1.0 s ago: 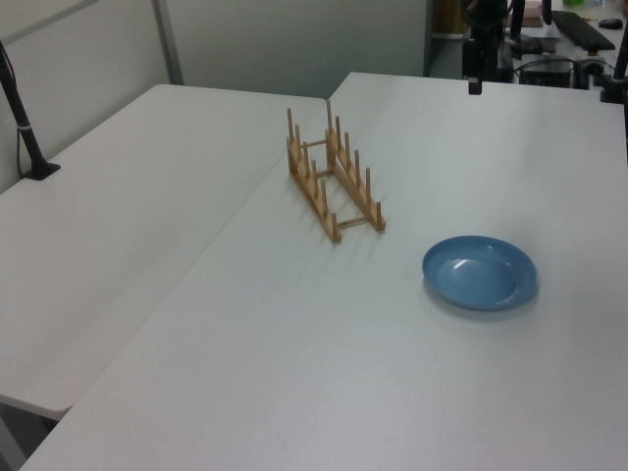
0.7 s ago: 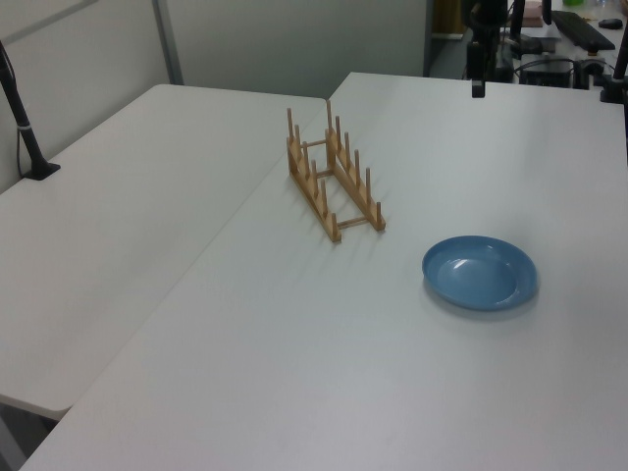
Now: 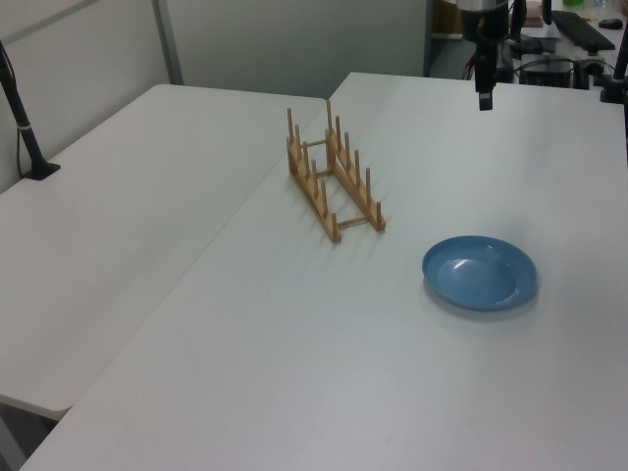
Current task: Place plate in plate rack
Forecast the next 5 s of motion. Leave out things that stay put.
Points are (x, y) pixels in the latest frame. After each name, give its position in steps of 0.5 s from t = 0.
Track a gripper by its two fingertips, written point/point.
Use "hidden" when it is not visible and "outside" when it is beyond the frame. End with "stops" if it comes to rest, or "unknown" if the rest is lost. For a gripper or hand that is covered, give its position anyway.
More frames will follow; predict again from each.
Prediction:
blue plate: (480, 273) (480, 273) (480, 273) (480, 273) (480, 273) (473, 270) (457, 254) (423, 202) (378, 145) (341, 103) (328, 88)
gripper: (489, 88)/(485, 109) (489, 89)/(485, 110) (479, 136)/(484, 159) (474, 202)/(482, 221) (470, 234)/(475, 247) (468, 239)/(469, 242) (447, 214)/(447, 215) (427, 170)/(427, 172) (401, 106)/(400, 107) (373, 68)/(372, 69) (363, 55)/(362, 56)

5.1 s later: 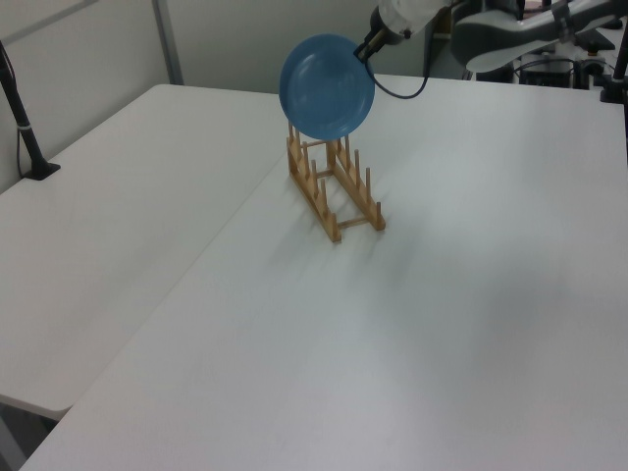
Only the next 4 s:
blue plate: (327, 87) (327, 90) (328, 117) (327, 140) stops
gripper: (363, 55)/(362, 56) (364, 57)/(363, 58) (361, 82)/(360, 83) (358, 98)/(352, 105) (366, 81)/(338, 107) (382, 94)/(347, 110) (442, 96)/(416, 115) (473, 77)/(468, 97) unknown

